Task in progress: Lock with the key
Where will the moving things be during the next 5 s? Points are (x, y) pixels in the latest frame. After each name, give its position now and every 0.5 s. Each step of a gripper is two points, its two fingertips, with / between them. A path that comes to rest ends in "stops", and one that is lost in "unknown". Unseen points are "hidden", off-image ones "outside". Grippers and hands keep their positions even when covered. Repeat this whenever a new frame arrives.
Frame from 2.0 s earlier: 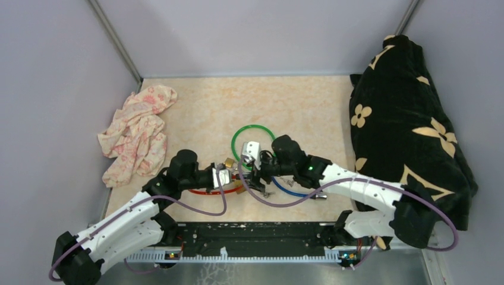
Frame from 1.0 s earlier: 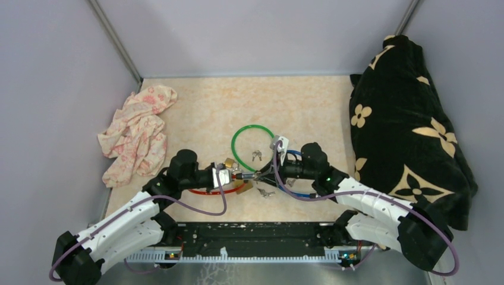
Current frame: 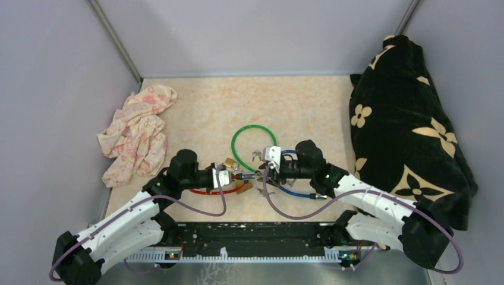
small silver keys: (259, 176) (258, 175) (257, 173) (257, 172) (256, 170) (256, 169) (257, 170) (257, 169) stops
robot's right gripper: (257, 178)/(258, 168) (257, 170)/(257, 169) (257, 169)/(257, 168) (261, 169)/(269, 144) (264, 155)/(271, 159) (265, 161)/(269, 171) (257, 161)/(259, 170) (255, 164)/(257, 168) (257, 165)/(257, 166) (253, 159)/(254, 160) (258, 154)/(262, 159)

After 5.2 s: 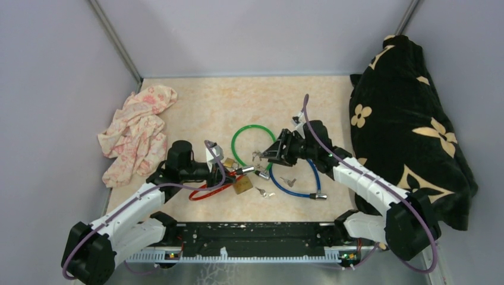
robot's right gripper: (261, 155)/(268, 159) (260, 174)/(263, 166) (258, 173)/(259, 167) (257, 171)/(257, 170) (255, 167)/(255, 166) (254, 177)/(254, 172) (259, 179)/(262, 168) (260, 175)/(262, 165) (256, 174)/(256, 165) (255, 170)/(255, 169) (255, 169)/(255, 167)

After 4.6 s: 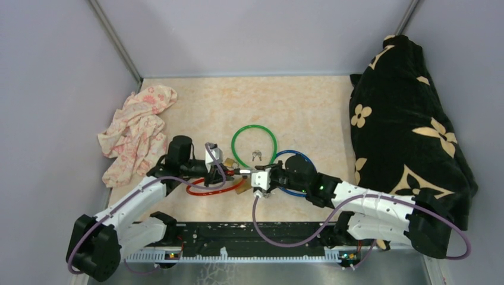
small silver keys: (256, 172) (257, 172) (258, 171) (258, 172) (256, 163) (254, 161) (254, 160) (254, 160) (254, 158) (255, 159) (254, 164)
robot's left gripper: (234, 176)/(234, 178) (235, 181)/(235, 183) (234, 180)/(234, 182) (234, 176)/(234, 178) (232, 169)/(233, 171) (231, 168)/(232, 170) (231, 167)/(232, 169) (230, 158)/(234, 176) (234, 167)/(234, 167) stops
robot's right gripper: (254, 169)/(254, 168) (255, 169)/(255, 168) (255, 184)/(255, 163) (256, 179)/(264, 158) (252, 170)/(259, 162) (241, 177)/(251, 168) (239, 170)/(240, 169) (240, 168)/(241, 167) (239, 166)/(240, 165) (243, 168)/(244, 167) (242, 175)/(245, 172)

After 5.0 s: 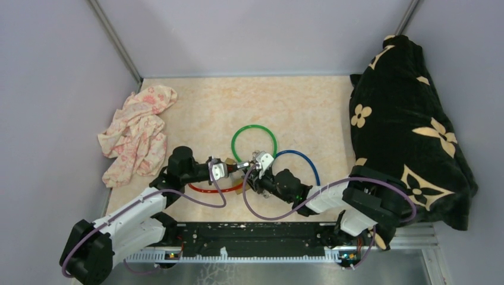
robot's right gripper: (242, 175)/(245, 172) (245, 195)/(253, 179) (258, 168)/(267, 152) (252, 167)/(253, 163) (254, 165)/(254, 165) (256, 164)/(260, 167) (267, 156)/(273, 148) (265, 168)/(262, 160) (258, 167)/(256, 165) (255, 168)/(255, 167) (263, 179)/(266, 164)

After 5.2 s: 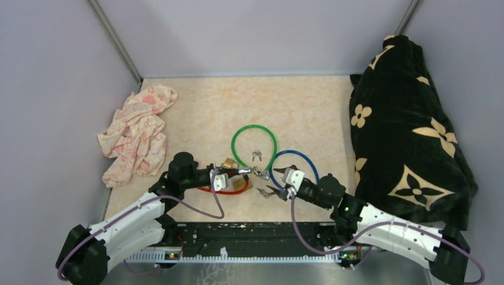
small silver keys: (255, 172) (256, 174) (256, 175) (255, 174) (254, 175) (255, 177) (256, 177) (257, 179) stops
robot's right gripper: (267, 184)/(273, 169) (263, 160)/(273, 154) (253, 170)/(257, 168) (254, 172)/(255, 172) (253, 169)/(253, 169) (255, 172)/(255, 172) (256, 174)/(256, 174) (256, 176)/(256, 176) (258, 178)/(258, 176) (256, 188)/(259, 166) (255, 181)/(255, 175)

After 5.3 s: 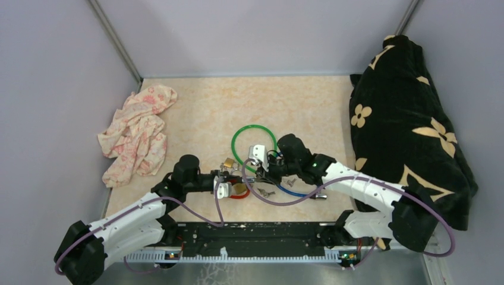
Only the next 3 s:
red cable lock: (225, 182) (224, 180) (213, 155) (205, 135) (203, 142) stops
small silver keys: (259, 179) (268, 172) (279, 160) (269, 127) (228, 125) (211, 136) (203, 149)
robot's left gripper: (239, 179)/(239, 181) (237, 177)/(237, 179) (225, 143)/(225, 145) (217, 116)/(218, 118) (221, 139)/(222, 161) (197, 139)/(213, 153) (166, 148)/(184, 143)
robot's right gripper: (256, 179)/(256, 176) (273, 168)/(273, 167) (281, 155)/(282, 154) (269, 116)/(270, 116) (225, 120)/(225, 120) (199, 138)/(202, 136) (224, 118)/(242, 107)

